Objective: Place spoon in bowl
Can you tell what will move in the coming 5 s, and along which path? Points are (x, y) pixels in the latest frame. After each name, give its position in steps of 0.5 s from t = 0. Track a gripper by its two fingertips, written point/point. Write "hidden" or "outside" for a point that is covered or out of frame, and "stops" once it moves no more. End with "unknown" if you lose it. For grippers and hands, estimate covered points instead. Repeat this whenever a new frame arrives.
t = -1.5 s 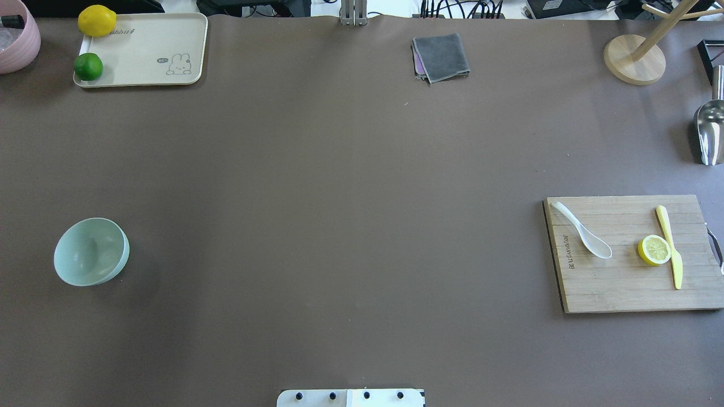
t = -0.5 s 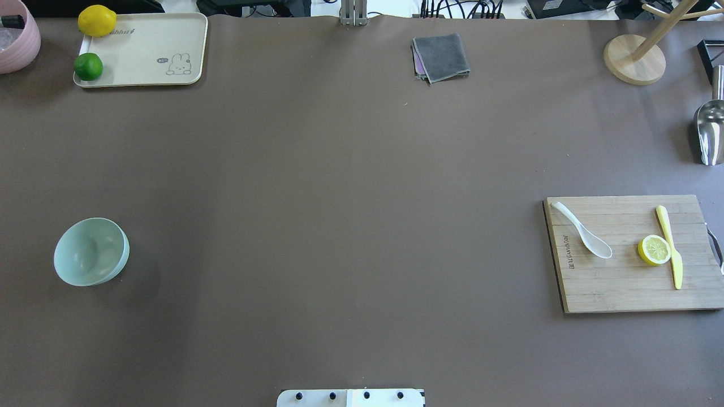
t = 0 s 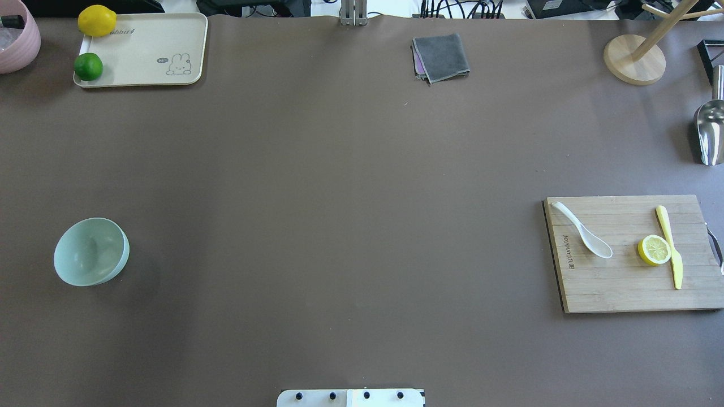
mint green bowl: (92, 251) (92, 251) (92, 251) (92, 251) (92, 251) (92, 251) (92, 251) (92, 251) (94, 250) (104, 247) (144, 230)
robot's left gripper: outside outside outside outside outside outside outside/(31, 227) (37, 230)/(73, 239) (54, 236)/(79, 244) (74, 241)/(76, 242) (112, 228)/(114, 228)
robot's right gripper: outside outside outside outside outside outside (720, 220)/outside (692, 224)/(722, 205) (684, 227)/(715, 208) (680, 226)/(711, 208) (643, 219)/(675, 202)

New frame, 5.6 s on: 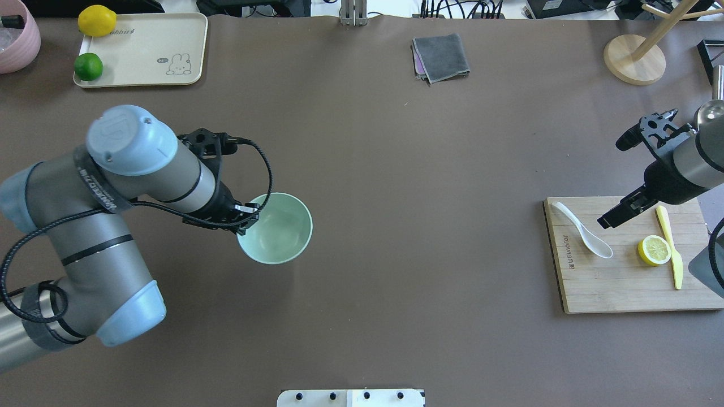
mint green bowl: (275, 228) (336, 243) (353, 243) (357, 245) (358, 245) stops
white ceramic spoon: (586, 234) (586, 234) (586, 234) (586, 234) (586, 234) (586, 234) (586, 234) (586, 234) (577, 228) (531, 210) (457, 214)
robot's left gripper: (240, 230)/(242, 230) (305, 246)/(308, 246) (319, 246)/(321, 246) (323, 248)/(325, 248) (324, 248)/(326, 248) (323, 248)/(325, 248) (324, 251)/(326, 251) (325, 253)/(327, 252) (309, 249)/(343, 248) (253, 234)/(299, 235) (191, 212)/(237, 217)
robot's right gripper: (601, 224)/(628, 204) (584, 221)/(609, 203) (566, 219)/(589, 202) (566, 220)/(586, 206) (564, 225)/(583, 212) (566, 225)/(578, 216) (569, 224)/(575, 219) (570, 224)/(575, 220) (560, 218)/(566, 214) (516, 196)/(522, 193) (442, 195)/(450, 194)

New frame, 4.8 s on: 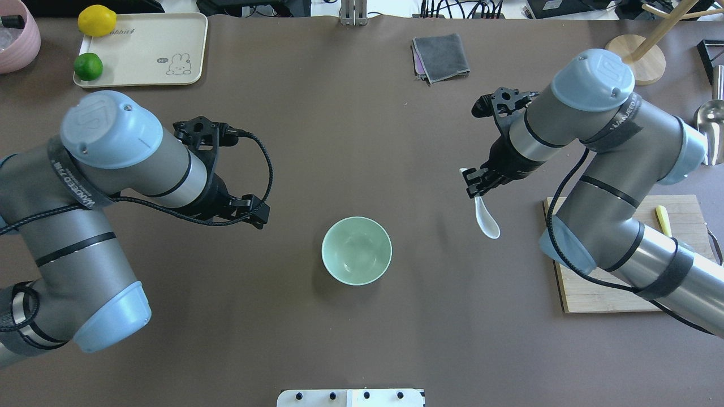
white ceramic spoon: (483, 209) (403, 225) (372, 235) (362, 234) (361, 238) stops
robot's left gripper: (214, 220)/(260, 224) (153, 199)/(198, 207) (144, 195)/(188, 204) (147, 196)/(191, 205) (147, 196)/(191, 205) (147, 195)/(191, 204) (126, 183)/(171, 192) (19, 157)/(62, 174) outside outside outside
robot's right gripper: (469, 194)/(476, 192) (395, 203)/(404, 204) (371, 214)/(379, 216) (365, 214)/(373, 217) (364, 217)/(372, 220) (354, 216)/(382, 227) (407, 206)/(452, 219) (533, 187)/(578, 189) (667, 187)/(711, 180) outside outside

